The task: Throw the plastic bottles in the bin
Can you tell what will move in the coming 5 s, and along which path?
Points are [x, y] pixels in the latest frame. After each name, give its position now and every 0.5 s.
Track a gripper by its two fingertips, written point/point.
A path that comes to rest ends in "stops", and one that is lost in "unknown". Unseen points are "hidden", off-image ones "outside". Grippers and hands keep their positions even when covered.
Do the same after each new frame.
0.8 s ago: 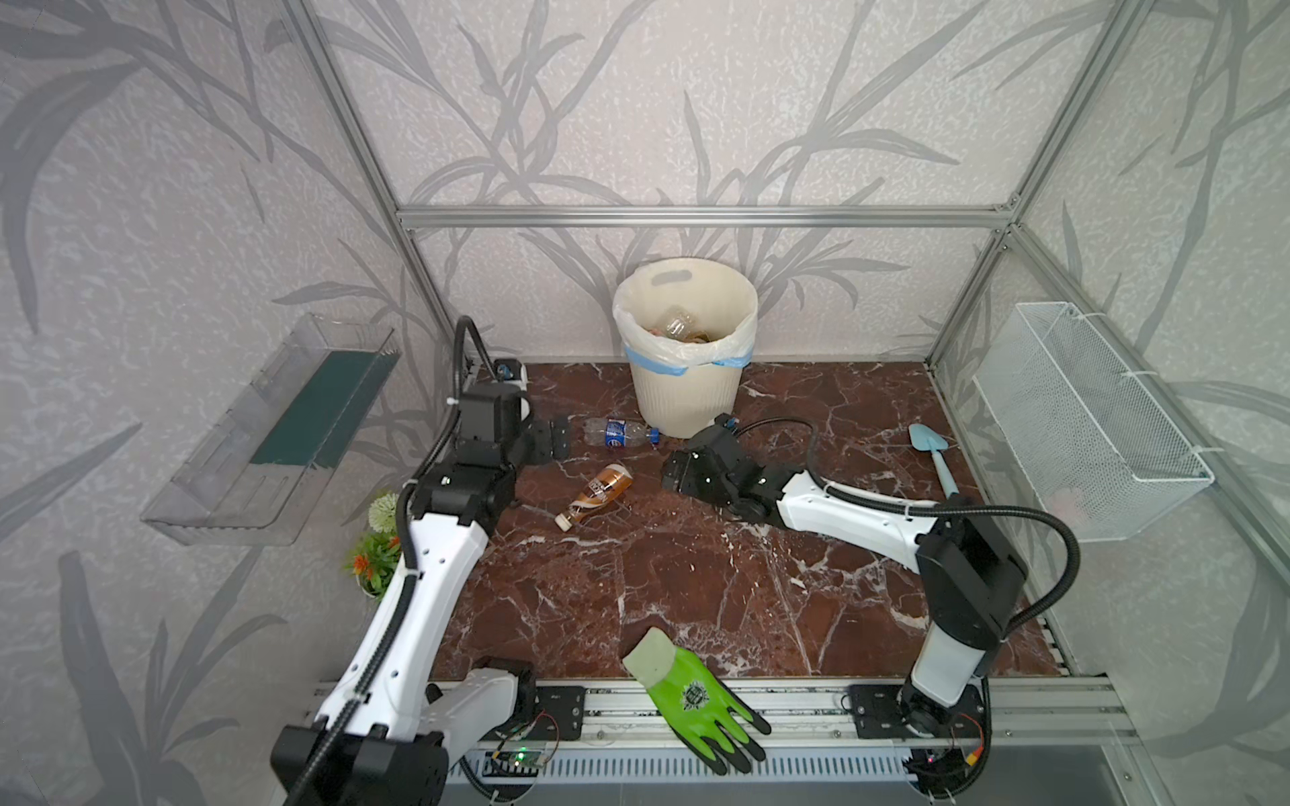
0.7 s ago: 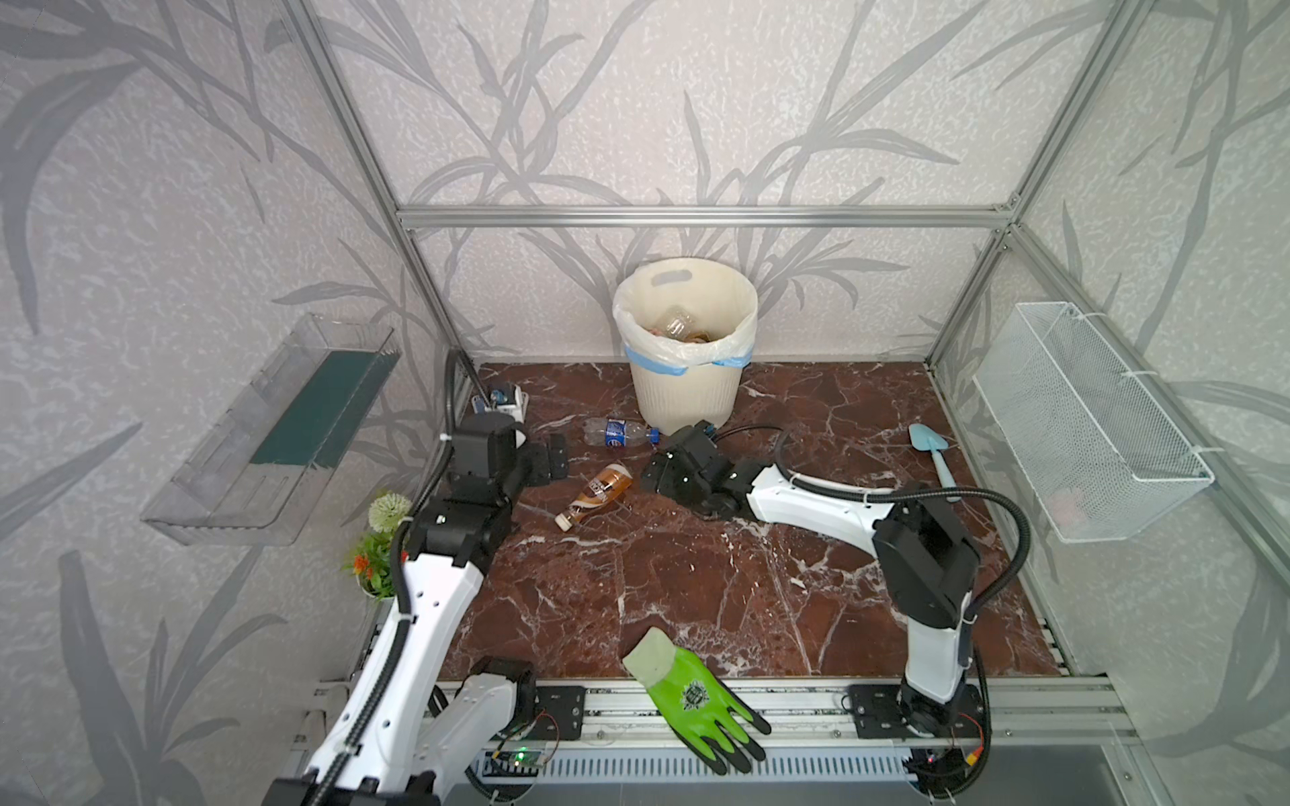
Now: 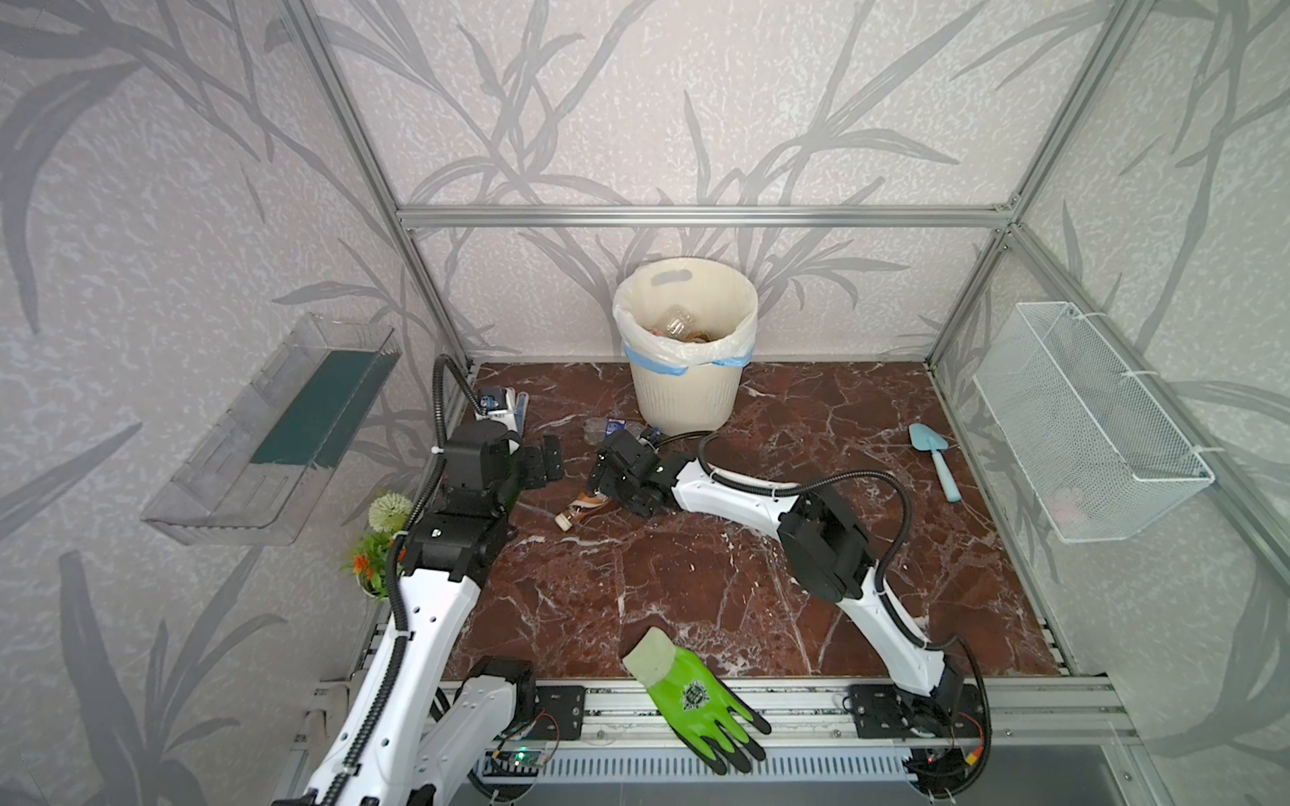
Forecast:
brown plastic bottle: [597, 494] [601, 503] [612, 508] [656, 504] [729, 412] [873, 341] [752, 226] [669, 322] stops
robot's left gripper: [492, 441]/[552, 435] [492, 441]/[551, 436] [492, 441]/[550, 436] [488, 432]/[551, 430] [498, 381]/[562, 388] [506, 384]/[568, 393] [510, 388]/[571, 398] [515, 395]/[568, 392] [556, 398]/[603, 411] [592, 417]/[615, 454] [606, 414]/[618, 455]
robot's right gripper: [589, 479]/[629, 499] [589, 476]/[620, 490] [606, 482]/[627, 489] [637, 477]/[659, 476] [715, 398]/[742, 386] [841, 331]/[883, 315] [732, 202]/[772, 187] [761, 299]/[804, 286] [795, 429]/[835, 425] [795, 446]/[832, 445] [791, 447]/[825, 447]

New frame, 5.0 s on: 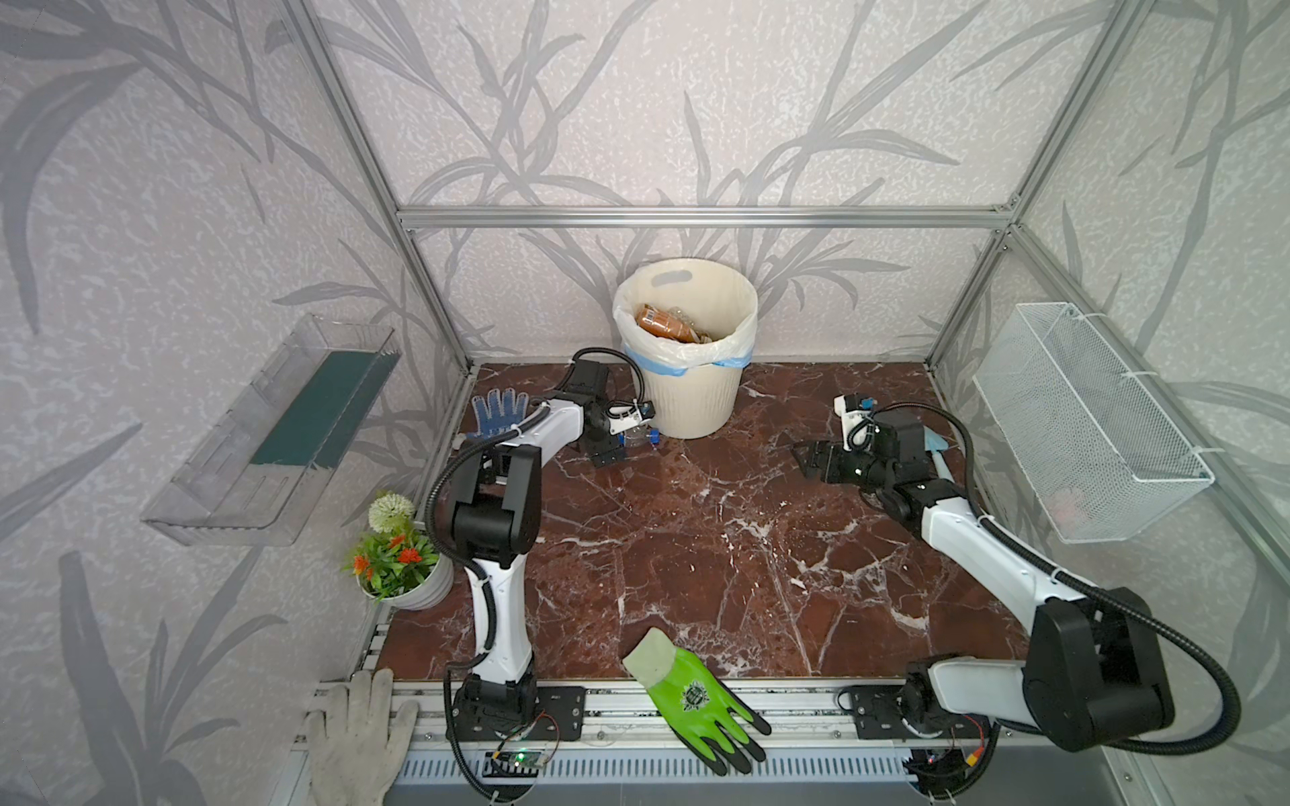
clear bottle with blue cap: [621, 433] [622, 434] [626, 443] [634, 463] [615, 417] [548, 411] [578, 230] [663, 289] [713, 324] stops
robot's left gripper: [606, 414]/[618, 455] [610, 415]/[618, 451] [611, 433]/[616, 457] [617, 462]/[624, 484] [596, 424]/[618, 441] [541, 405]/[572, 420] [568, 242]/[603, 259] [629, 257]/[680, 278] [507, 355]/[575, 361] [474, 498]/[526, 481] [495, 483]/[544, 471]
robot's right gripper: [791, 447]/[825, 447] [787, 450]/[818, 452] [789, 451]/[820, 453] [794, 454]/[826, 457] [788, 463]/[819, 466] [764, 468]/[797, 466] [759, 471]/[794, 468] [763, 476]/[798, 473] [773, 467]/[811, 464] [877, 473]/[925, 485] [856, 468]/[901, 468]

